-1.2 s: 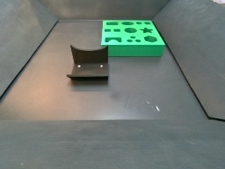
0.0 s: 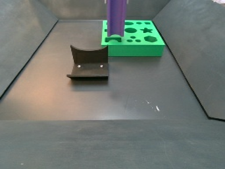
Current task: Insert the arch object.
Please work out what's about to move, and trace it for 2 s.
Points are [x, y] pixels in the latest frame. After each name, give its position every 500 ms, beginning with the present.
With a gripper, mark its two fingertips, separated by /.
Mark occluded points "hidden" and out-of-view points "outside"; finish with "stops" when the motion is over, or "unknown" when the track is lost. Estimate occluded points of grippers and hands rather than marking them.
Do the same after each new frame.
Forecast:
purple arch peg: [116, 12] [115, 18] [113, 23] [113, 27] [113, 30]
robot gripper: [106, 4]/[127, 4] [104, 9]/[126, 9] [103, 15]/[124, 15] [103, 21]/[123, 21] [103, 24]/[123, 24]

